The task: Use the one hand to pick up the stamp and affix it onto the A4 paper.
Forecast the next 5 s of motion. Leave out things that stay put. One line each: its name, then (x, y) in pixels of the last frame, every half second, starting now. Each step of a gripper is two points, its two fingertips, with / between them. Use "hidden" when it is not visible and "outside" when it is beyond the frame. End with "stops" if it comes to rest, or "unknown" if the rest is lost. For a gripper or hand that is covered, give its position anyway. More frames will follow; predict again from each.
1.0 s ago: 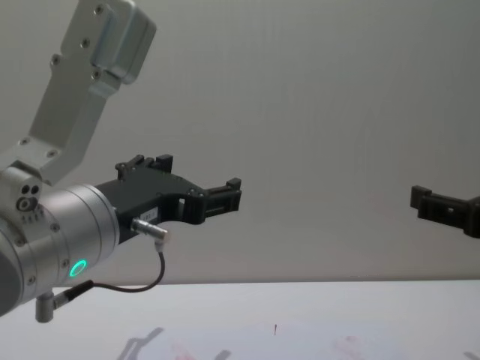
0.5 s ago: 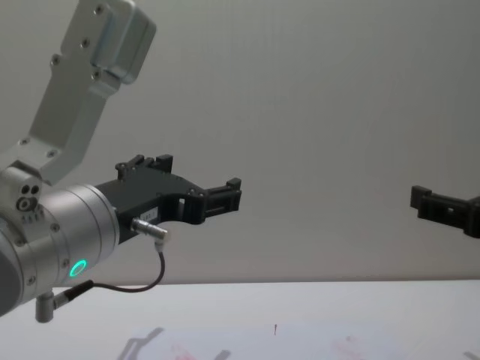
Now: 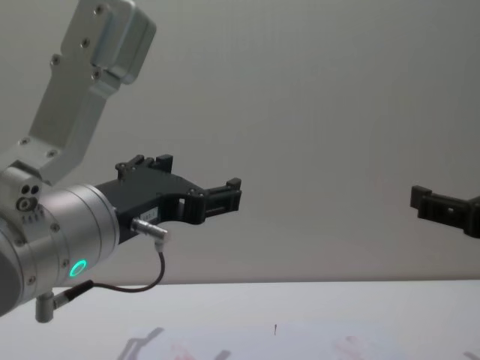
right gripper: (415, 195)/(478, 176) (415, 195)/(478, 176) (417, 197)/(478, 178) (448, 223)/(478, 204) outside outside outside outside outside outside outside

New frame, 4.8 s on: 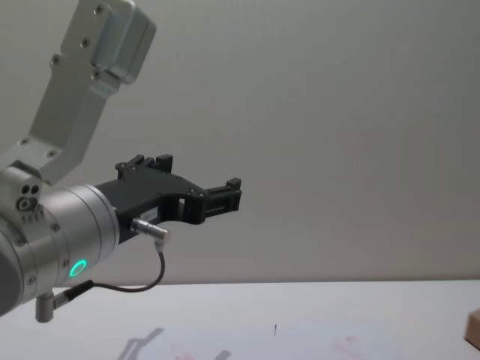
wooden stamp: (477, 331) (432, 345) (397, 355) hidden hidden (396, 355) hidden hidden hidden hidden hidden

